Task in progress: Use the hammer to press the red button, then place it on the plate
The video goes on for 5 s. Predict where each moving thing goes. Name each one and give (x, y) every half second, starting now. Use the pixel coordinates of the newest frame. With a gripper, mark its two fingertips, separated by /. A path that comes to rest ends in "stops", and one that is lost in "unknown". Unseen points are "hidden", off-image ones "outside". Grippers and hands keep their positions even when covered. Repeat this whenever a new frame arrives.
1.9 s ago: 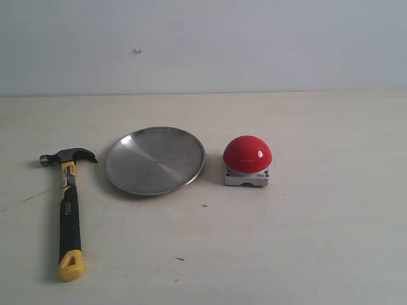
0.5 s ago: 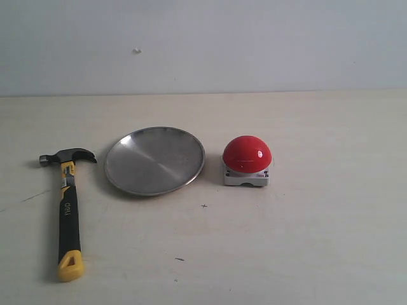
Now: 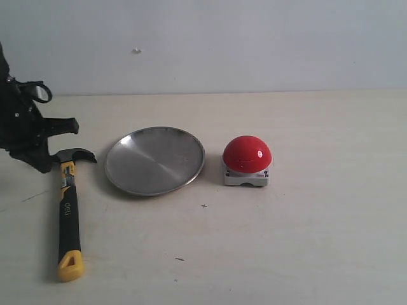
black and yellow claw hammer: (69, 212) (69, 212) (69, 212) (63, 212) (53, 194) (42, 151) (40, 137) (68, 127) (112, 121) (128, 116) (128, 116)
robot's left gripper: (50, 169)/(51, 169) (49, 164)/(77, 160) (54, 180)/(81, 175) (62, 180)/(80, 176) (63, 154)/(80, 152) (29, 94)/(49, 91) (31, 67)/(51, 61) (56, 49)/(73, 41) (117, 64)/(134, 58) (120, 55)/(138, 49) (120, 55)/(138, 49)
robot's right gripper: outside outside outside outside outside outside outside outside (356, 115)/(356, 115) (206, 195)/(215, 188) (110, 156)/(146, 145)

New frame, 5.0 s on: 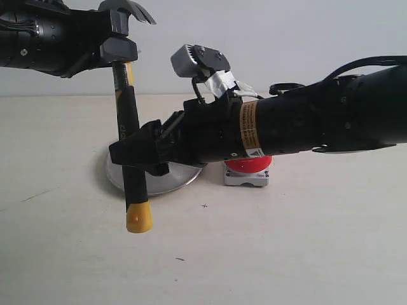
black and yellow claw hammer: (128, 116) (129, 115) (129, 115) (136, 111) (165, 102) (212, 89) (262, 111) (288, 146) (291, 174) (286, 203) (225, 136)
robot's left gripper: (120, 55)/(138, 49) (120, 55)/(138, 49) (122, 58)/(140, 53) (112, 57)/(148, 51) (49, 47)/(50, 47) outside outside outside outside stops
robot's right gripper: (110, 156)/(146, 145) (106, 151)/(130, 147) (104, 151)/(117, 148) (108, 130)/(122, 132) (140, 119)/(155, 121) (191, 86)/(208, 86) (253, 133)/(270, 130) (272, 157)/(289, 154) (271, 186)/(288, 184) (270, 217)/(286, 215) (171, 123)/(186, 125)

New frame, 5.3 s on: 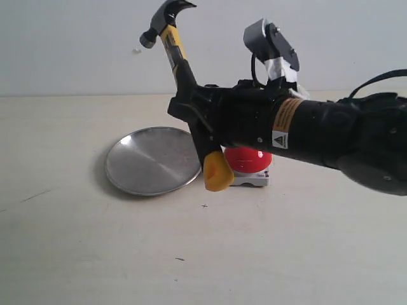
black and yellow claw hammer: (189, 95) (183, 125) (163, 141) (159, 150) (162, 151) (164, 152) (165, 153) (162, 158) (159, 165) stops
robot's right gripper: (169, 105)/(182, 112) (162, 133)/(172, 141) (149, 146)/(159, 153) (135, 157)/(146, 163) (145, 160)/(156, 166) (148, 159)/(159, 165) (151, 158)/(162, 164) (147, 163)/(163, 169) (155, 146)/(174, 150) (103, 156)/(104, 156) (219, 204)/(219, 203)

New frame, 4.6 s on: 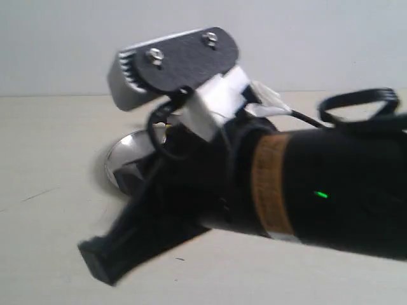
robot's right gripper: (118, 175)/(119, 175) (220, 204)/(220, 203) (323, 124)/(323, 124) outside outside outside outside outside stops

